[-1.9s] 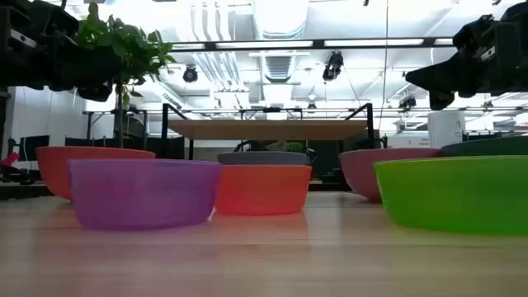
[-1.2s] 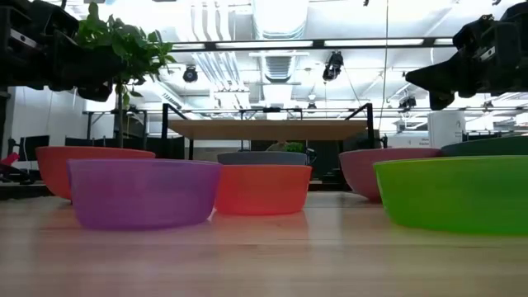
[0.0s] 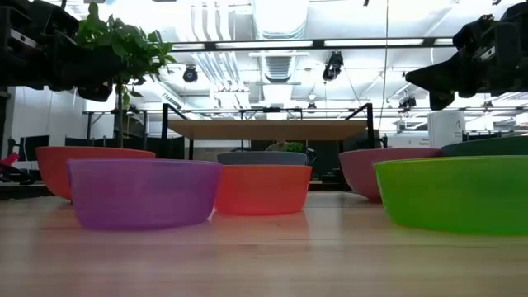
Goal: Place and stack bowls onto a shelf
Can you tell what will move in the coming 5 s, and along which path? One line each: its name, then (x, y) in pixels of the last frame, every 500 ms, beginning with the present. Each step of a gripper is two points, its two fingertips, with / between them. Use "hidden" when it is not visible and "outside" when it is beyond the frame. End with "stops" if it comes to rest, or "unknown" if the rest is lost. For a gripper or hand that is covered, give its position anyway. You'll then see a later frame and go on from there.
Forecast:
opaque red bowl: (96, 173) (96, 173) (96, 173) (96, 173) (96, 173) (96, 173) (96, 173) (96, 173) (104, 137) (112, 101) (169, 68)
robot's left gripper: (127, 67)/(124, 64) (122, 11)/(118, 6) outside (155, 22)/(154, 17) (117, 101)/(119, 98) (108, 129)/(111, 129) (105, 138)/(118, 135) (118, 160)/(129, 161) (115, 172)/(117, 173) (106, 97)/(106, 97) outside

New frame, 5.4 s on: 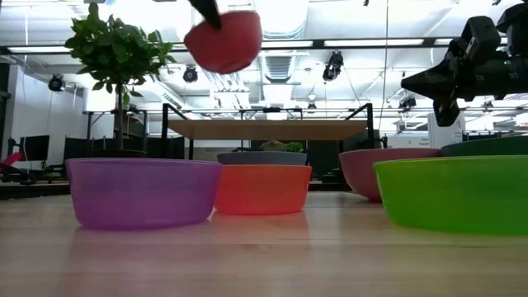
opaque red bowl: (224, 42) (226, 73) (223, 100) (224, 105) stops
robot's left gripper: (219, 30)/(219, 30) (226, 61)/(226, 61) (223, 93)/(223, 93) (223, 98)/(223, 98) (224, 95)/(223, 96) (221, 64)/(222, 62) (225, 2)/outside outside outside outside outside
robot's right gripper: (402, 94)/(402, 94) (402, 94)/(402, 94) (402, 95)/(402, 95) (402, 95)/(402, 95) (402, 97)/(402, 97) (402, 95)/(402, 95) (406, 56)/(406, 56) (399, 21)/(399, 21) (364, 36)/(364, 36) (377, 16)/(377, 16) (418, 15)/(418, 15)

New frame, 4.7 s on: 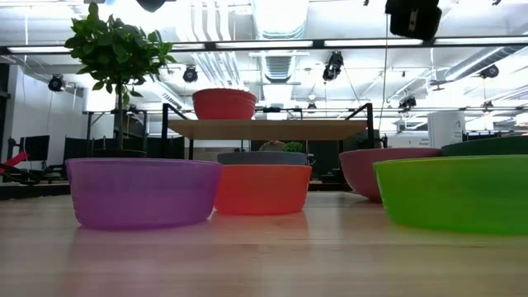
translucent lime green bowl: (467, 195) (467, 195) (467, 195) (466, 194) (465, 194) (440, 156) (378, 63) (293, 8) (290, 57) (301, 92) (304, 111)
robot's right gripper: (388, 7)/(388, 7) (488, 22)/(488, 22) (494, 84)/(493, 84) (500, 101)/(468, 118) (518, 183)/(481, 184) (510, 185)/(509, 185) outside outside (299, 50)/(299, 50) (311, 89)/(311, 89) (307, 103)/(307, 103)

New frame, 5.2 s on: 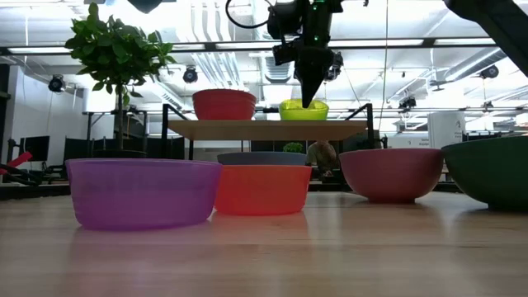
translucent purple bowl: (144, 193) (144, 193) (144, 193) (144, 193) (144, 193) (136, 193) (128, 179) (136, 121) (142, 59) (144, 41) (155, 30)
robot's left gripper: outside outside (183, 25)/(180, 7) (167, 81)/(163, 63) (162, 148)/(158, 142) (156, 181)/(152, 180) (154, 178)/(153, 178) (158, 119)/(158, 119) (161, 66)/(161, 66) (162, 59)/(162, 59) (173, 45)/(169, 40)
robot's right gripper: (307, 106)/(307, 106) (309, 102)/(308, 102) (304, 39)/(302, 42) outside/(336, 5) (346, 23)/(342, 28) (343, 37)/(339, 42) (324, 43)/(321, 48) (223, 52)/(232, 65) (156, 65)/(170, 74) (166, 69)/(166, 69) (174, 56)/(174, 56)

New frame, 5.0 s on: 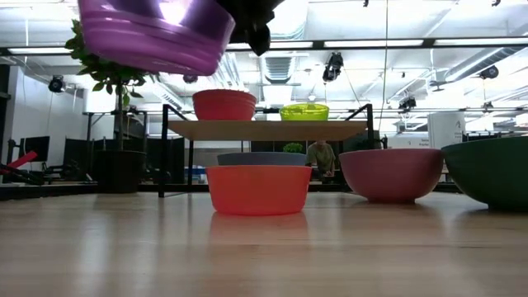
translucent purple bowl: (155, 30) (158, 27) (175, 81) (213, 81) (267, 66) (303, 74) (305, 95) (304, 109) stops
robot's left gripper: (173, 45)/(169, 40) (178, 42)/(171, 37) (171, 39)/(169, 23) (168, 26)/(165, 9) outside outside outside outside (167, 6)/outside (189, 45)/(187, 42) (238, 80)/(235, 81)
robot's right gripper: (174, 56)/(174, 56) (177, 55)/(177, 55) (185, 70)/(185, 70) (211, 80)/(211, 80) (275, 57)/(275, 57) (311, 80)/(311, 80) (311, 101)/(311, 101) (309, 99)/(314, 102) (306, 70)/(309, 75) outside/(325, 6) outside

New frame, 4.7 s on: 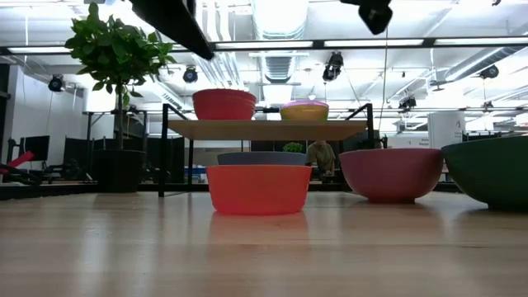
gray bowl: (262, 173) (262, 173) (262, 173) (256, 173) (250, 173) (238, 150) (233, 64) (232, 27) (221, 66) (221, 85) (222, 87)
robot's left gripper: (212, 57)/(209, 56) (249, 103)/(244, 107) (251, 150)/(247, 157) (250, 155)/(248, 158) (246, 162)/(246, 162) (233, 136)/(233, 136) (209, 36)/(209, 36) outside (223, 55)/(223, 55) (224, 74)/(224, 74) (226, 72)/(226, 71)

